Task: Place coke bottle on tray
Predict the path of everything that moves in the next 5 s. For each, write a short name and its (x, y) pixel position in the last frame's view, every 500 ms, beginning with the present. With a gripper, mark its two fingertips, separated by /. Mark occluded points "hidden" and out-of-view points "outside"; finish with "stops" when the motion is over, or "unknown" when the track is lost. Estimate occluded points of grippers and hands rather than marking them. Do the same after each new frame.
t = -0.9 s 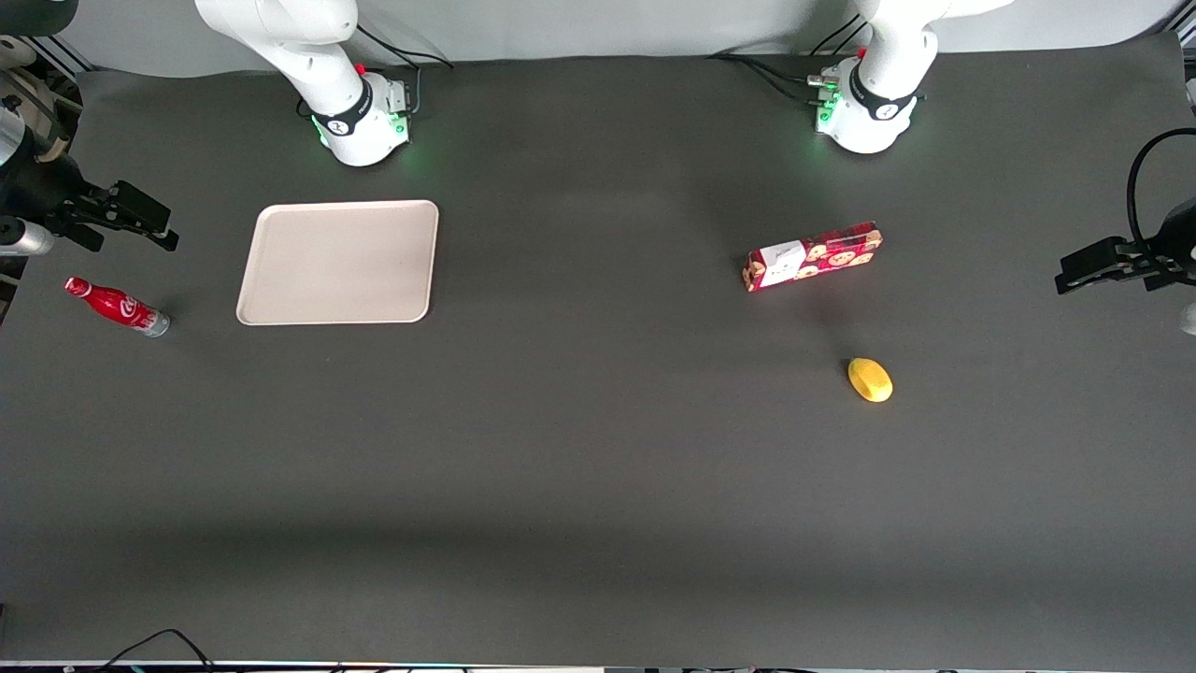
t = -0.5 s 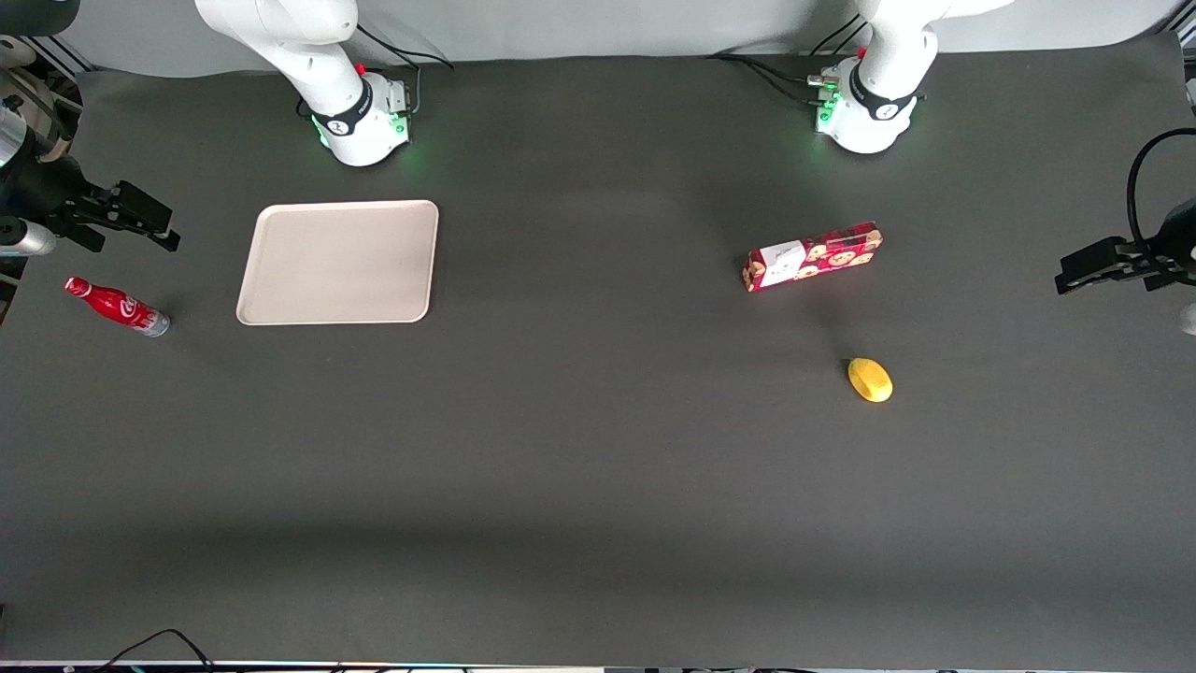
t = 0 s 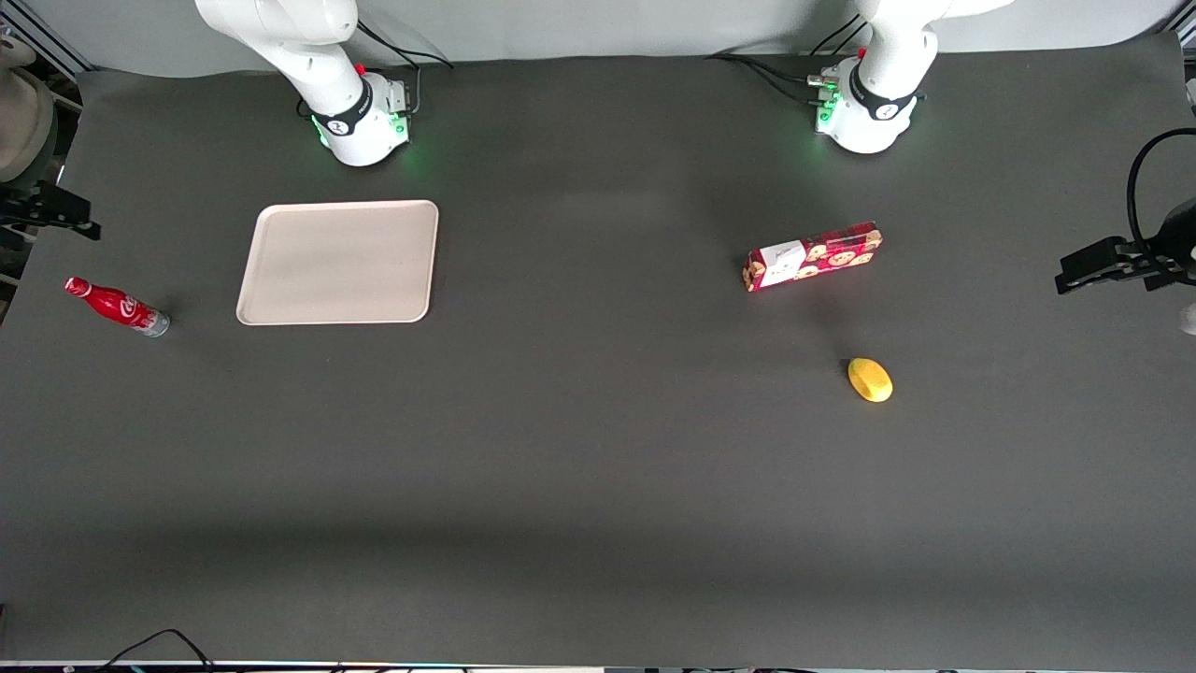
red coke bottle: (122, 307) (122, 307) (122, 307) (122, 307) (122, 307) (121, 306) (109, 303) (69, 298) (120, 277) (185, 269) (225, 272)
left gripper: (99, 236)/(22, 241) (74, 246)/(9, 250) (87, 267)/(31, 269) (108, 280)/(58, 284) (105, 284)/(70, 289) (100, 287)/(78, 293) (85, 283)/(62, 291) (39, 276)/(14, 285) (95, 256)/(70, 264) (165, 250)/(144, 257) (209, 252)/(188, 260)

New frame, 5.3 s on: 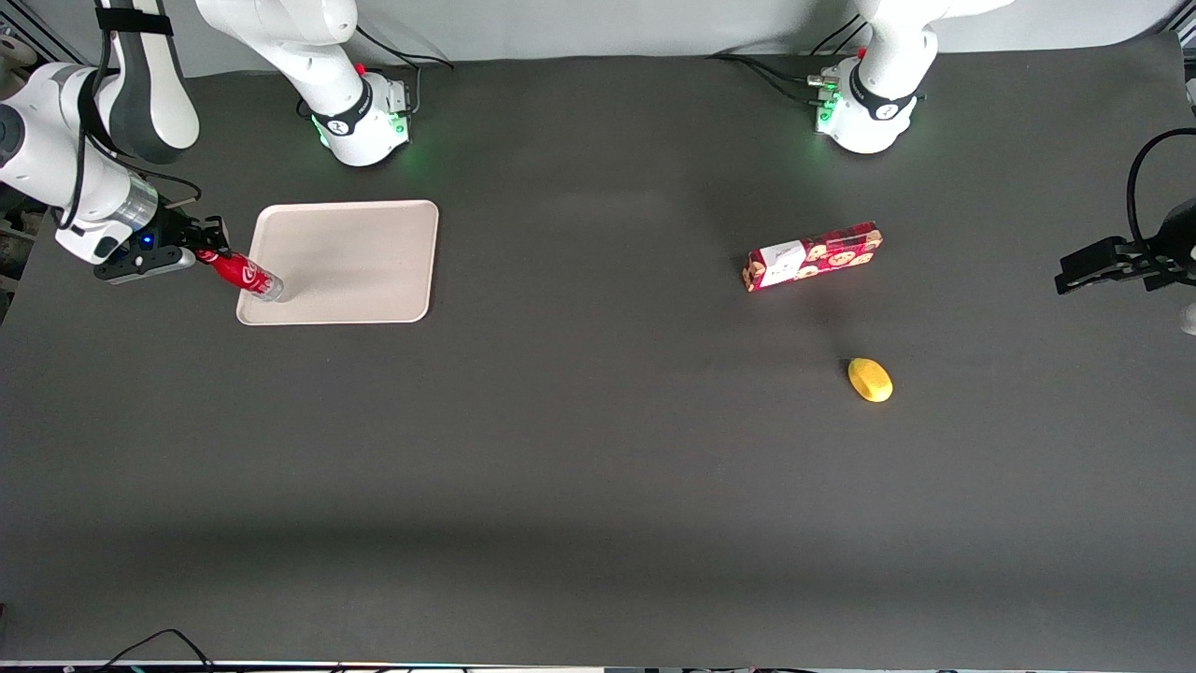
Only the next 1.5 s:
left gripper: (226, 252)/(206, 260) (233, 254)/(211, 261) (230, 252)/(191, 259) (190, 264)/(128, 274)

